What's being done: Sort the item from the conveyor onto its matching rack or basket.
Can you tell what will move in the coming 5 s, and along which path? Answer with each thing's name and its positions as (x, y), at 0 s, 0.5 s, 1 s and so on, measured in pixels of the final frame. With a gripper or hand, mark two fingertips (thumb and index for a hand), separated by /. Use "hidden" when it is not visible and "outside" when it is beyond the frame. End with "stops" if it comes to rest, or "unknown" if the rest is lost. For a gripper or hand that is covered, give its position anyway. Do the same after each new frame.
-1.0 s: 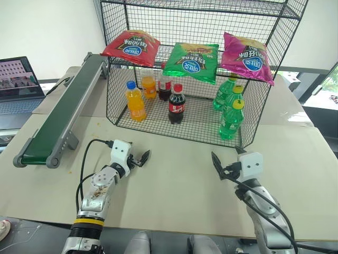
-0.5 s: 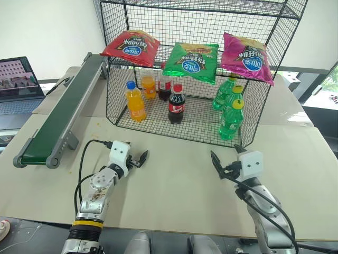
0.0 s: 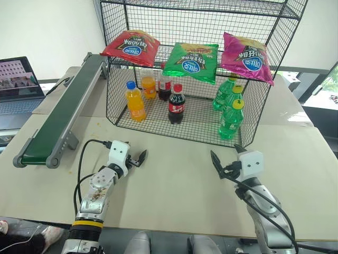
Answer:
red snack bag: (133, 48) (120, 49) (50, 53) (87, 60) (78, 72) (66, 89) (54, 105) (42, 122) (49, 112) (57, 102) (81, 70)
green snack bag: (192, 62) (193, 62) (200, 62) (200, 62) (200, 62) (199, 62) (198, 63) (197, 63) (198, 63) stops
left gripper: (128, 142)/(147, 149) (126, 139)/(145, 146) (128, 139)/(147, 147) (128, 139)/(146, 147) (122, 141)/(141, 149) (85, 146)/(101, 158) (49, 152)/(61, 167) (19, 154)/(29, 171) (35, 132)/(42, 144) (51, 109)/(56, 118) (78, 68)/(80, 74)
right gripper: (211, 150)/(234, 144) (209, 149)/(232, 143) (209, 150)/(232, 143) (208, 149)/(231, 142) (205, 142)/(228, 133) (187, 147)/(204, 129) (170, 152)/(180, 125) (155, 155)/(161, 121) (160, 143)/(170, 113) (165, 132)/(179, 105) (170, 114)/(191, 91)
human hand: outside (104, 31)/(115, 57) (43, 49)/(36, 42) (82, 74)/(78, 68) (23, 96)/(19, 103) outside outside outside outside outside outside

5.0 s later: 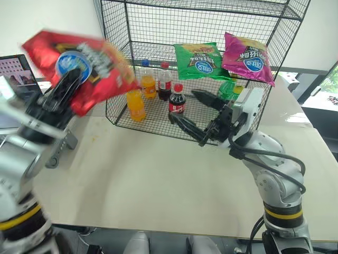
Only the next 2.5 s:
red snack bag: (81, 70) (106, 59) (131, 47) (138, 43) (138, 45) (138, 47)
left gripper: (78, 68)/(80, 74) (101, 56)/(104, 61) (125, 45)/(127, 49) (129, 58)/(134, 61) (122, 91)/(133, 92) (115, 124)/(132, 123)
right gripper: (170, 114)/(191, 91) (175, 102)/(200, 80) (180, 90)/(209, 68) (184, 95)/(212, 76) (189, 110)/(216, 95) (195, 125)/(220, 114)

